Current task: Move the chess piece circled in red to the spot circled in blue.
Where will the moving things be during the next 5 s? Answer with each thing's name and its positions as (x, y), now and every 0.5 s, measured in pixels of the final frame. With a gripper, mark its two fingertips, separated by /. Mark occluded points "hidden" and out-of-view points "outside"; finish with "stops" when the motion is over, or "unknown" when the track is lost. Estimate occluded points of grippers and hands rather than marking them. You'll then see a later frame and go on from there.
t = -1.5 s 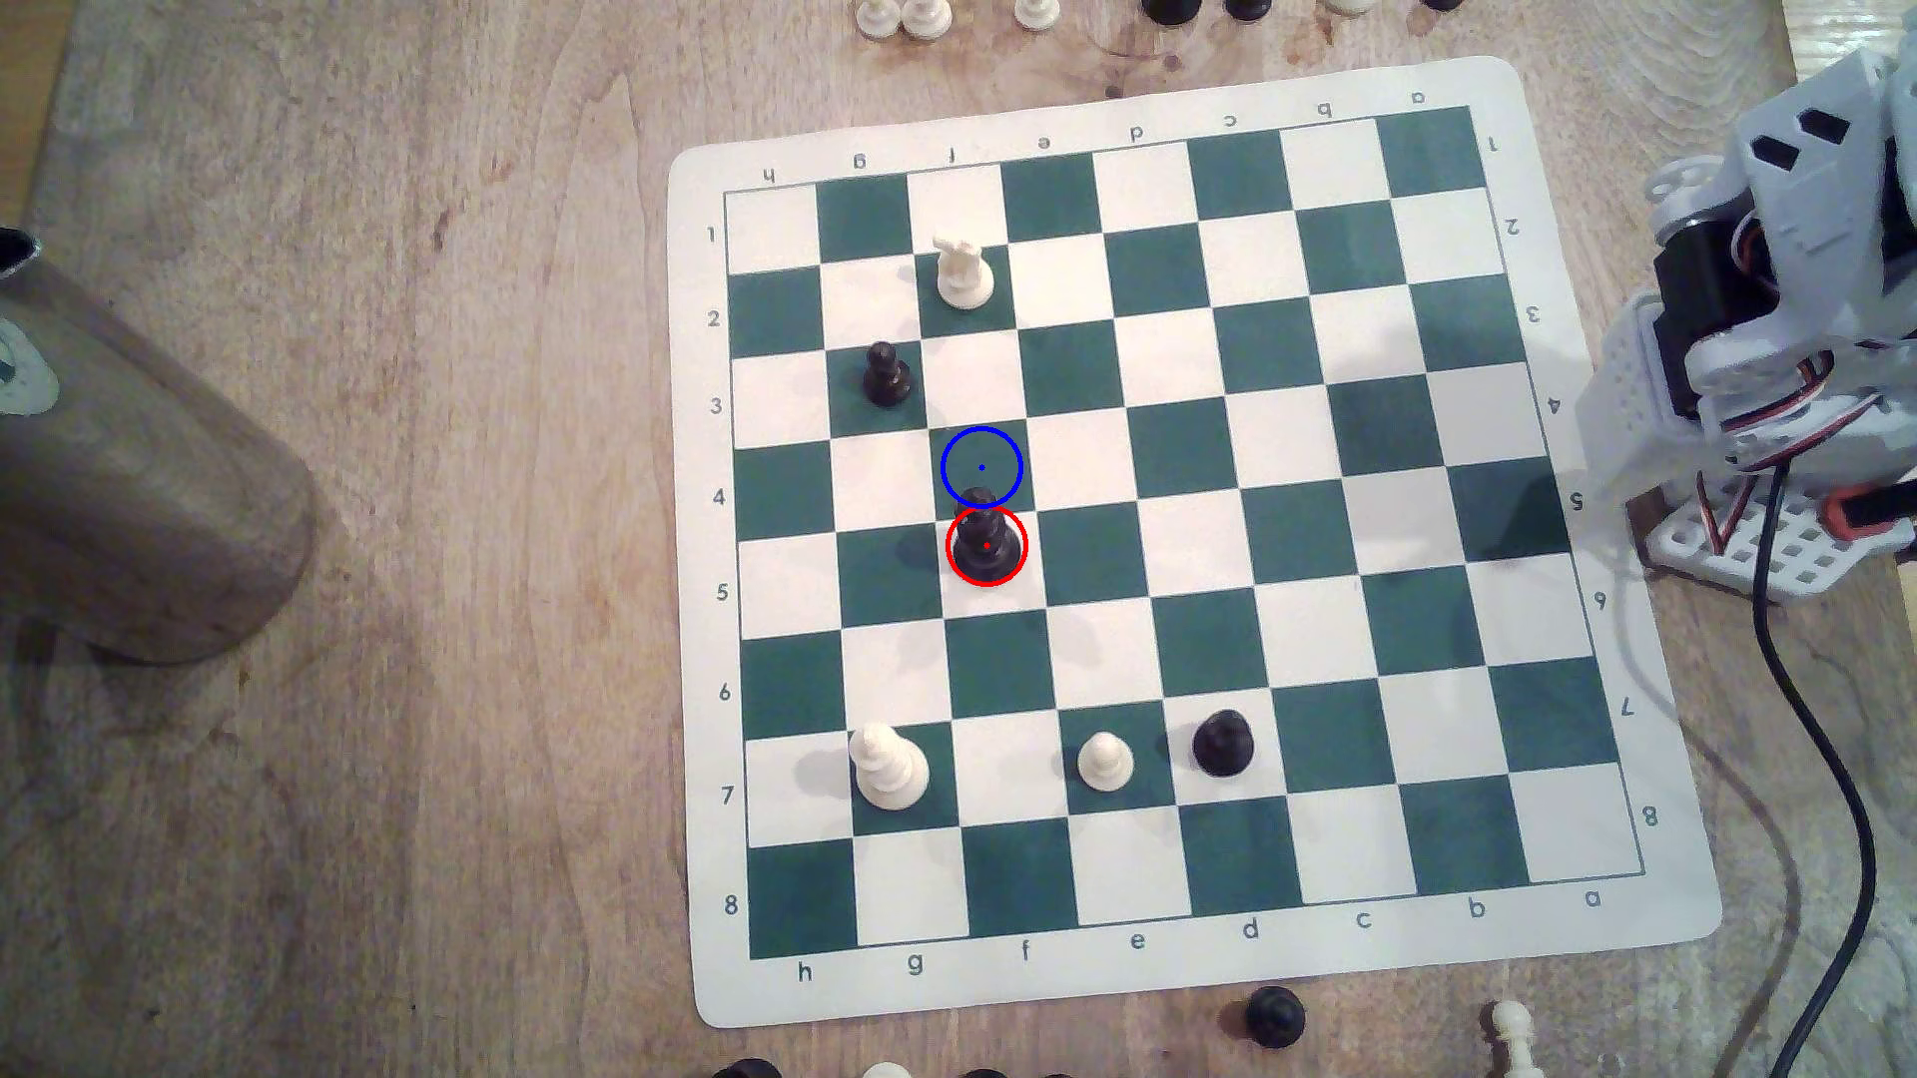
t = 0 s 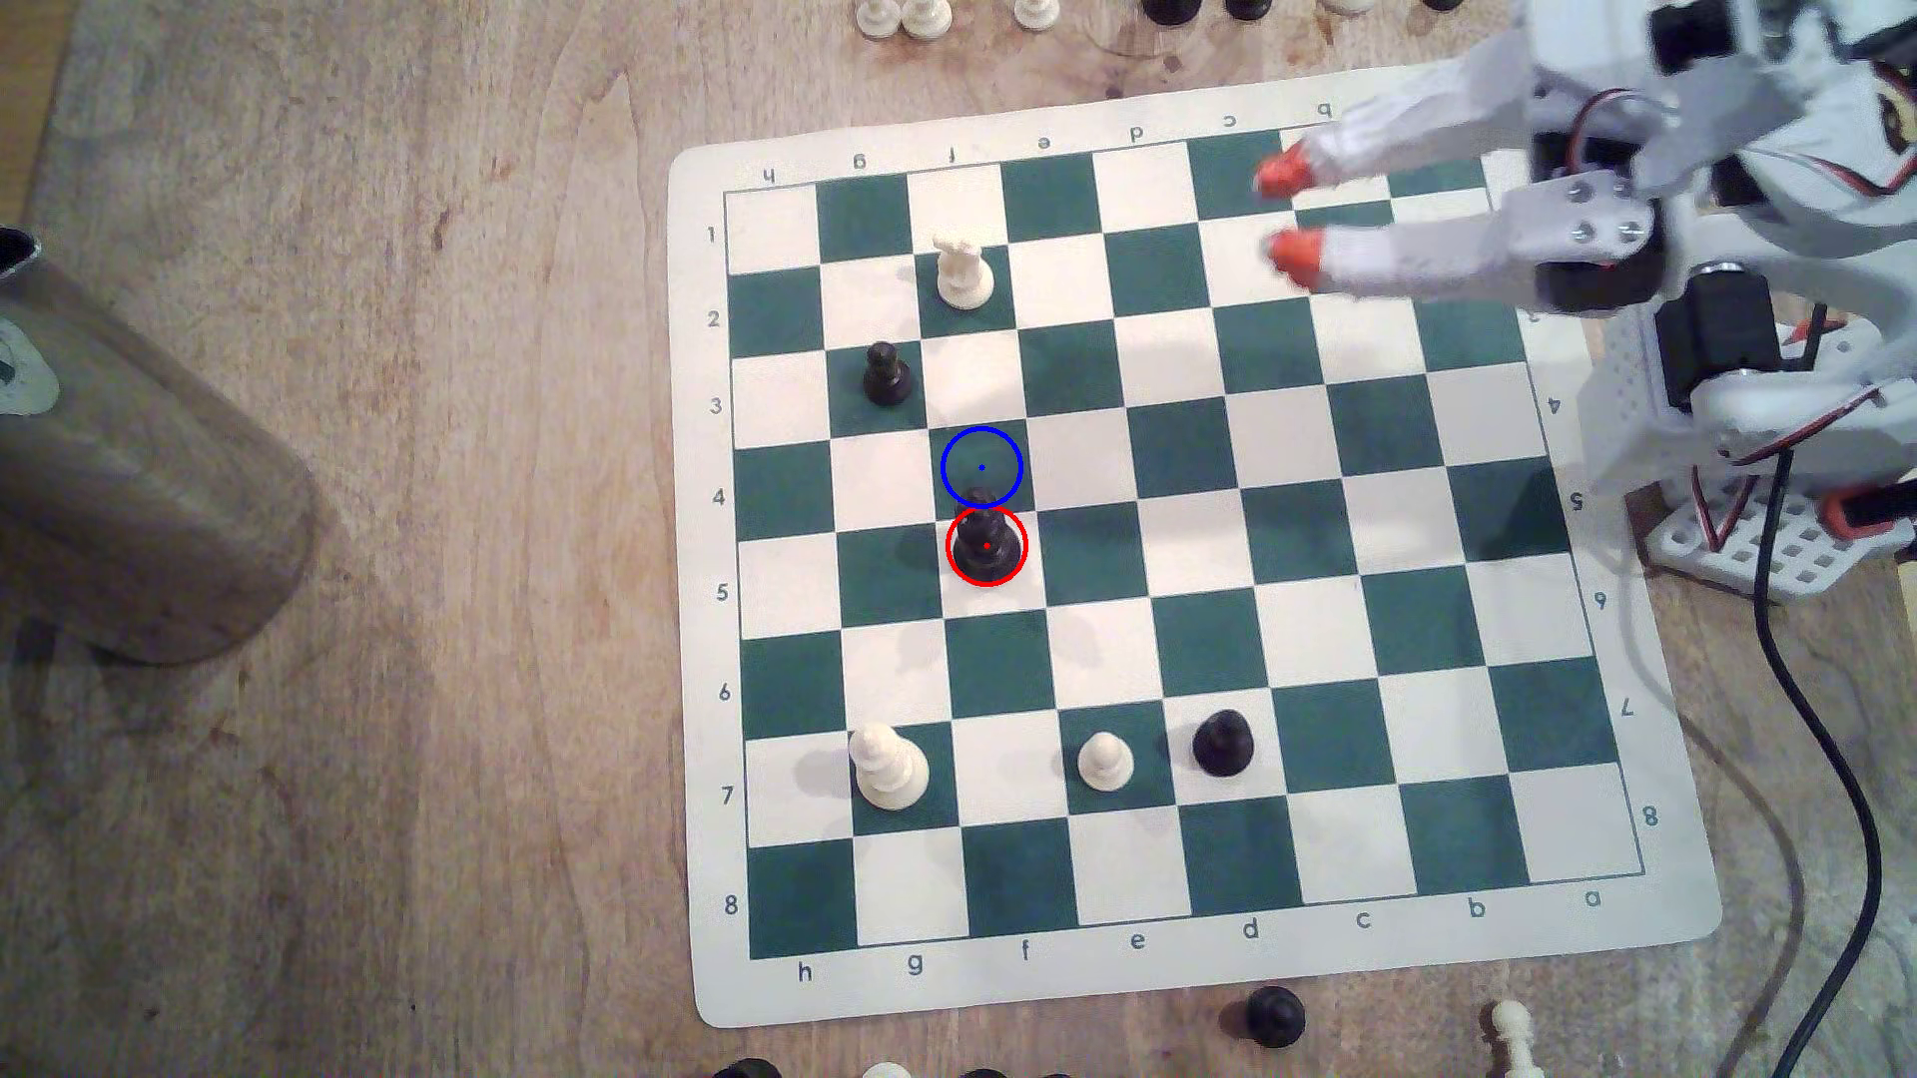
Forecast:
black chess piece: (982, 536) (982, 536) (982, 536) (982, 536) (982, 536) (982, 536) (982, 536) (982, 532) (981, 510) (974, 445) (977, 452)
gripper: (1238, 225)/(1243, 257) (1132, 383)/(1142, 440) (1036, 446)/(1048, 498) (1010, 483)/(1023, 539) (978, 473)/(989, 531) (962, 492)/(972, 544) (954, 511)/(963, 553) (957, 511)/(961, 530) (961, 494)/(965, 513) (945, 416)/(947, 435) (953, 415)/(954, 434)

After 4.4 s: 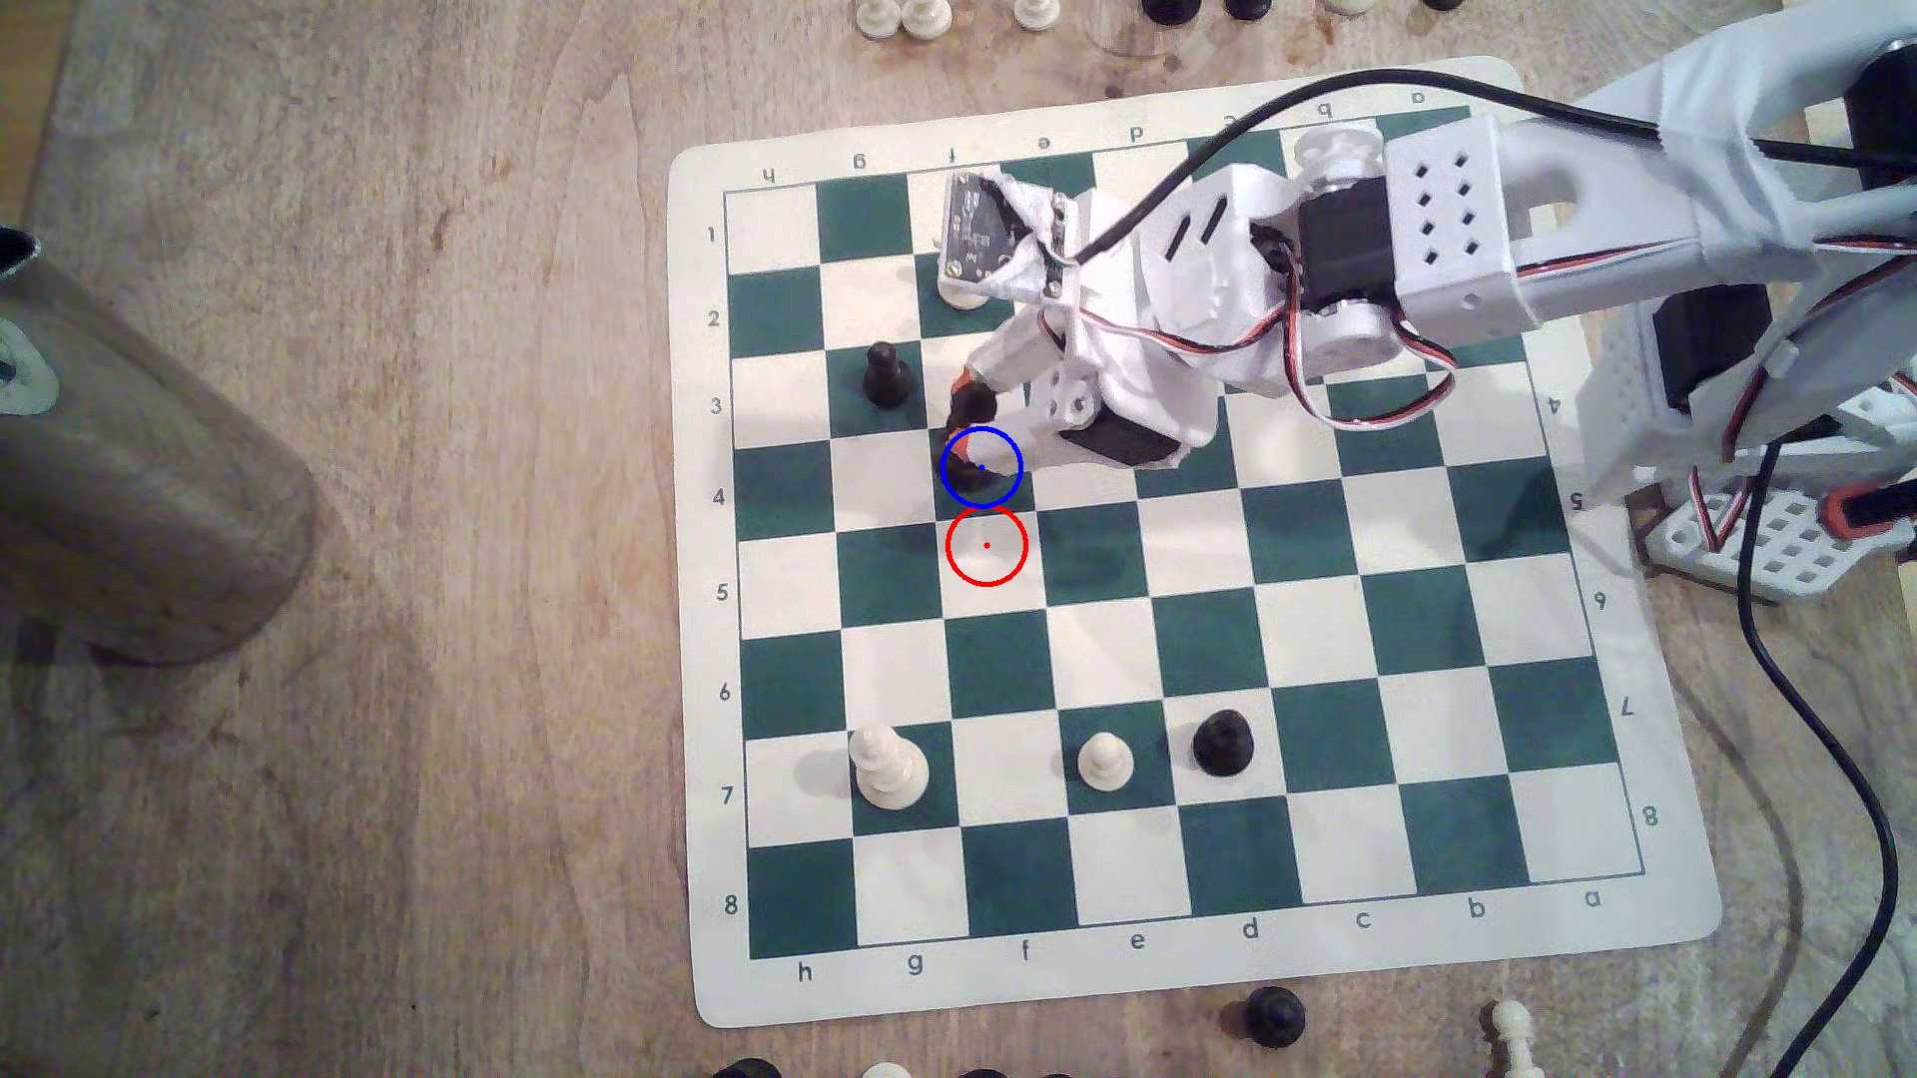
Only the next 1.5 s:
gripper: (945, 415)/(946, 434) (949, 420)/(951, 438) (951, 417)/(953, 446) (952, 419)/(958, 471)

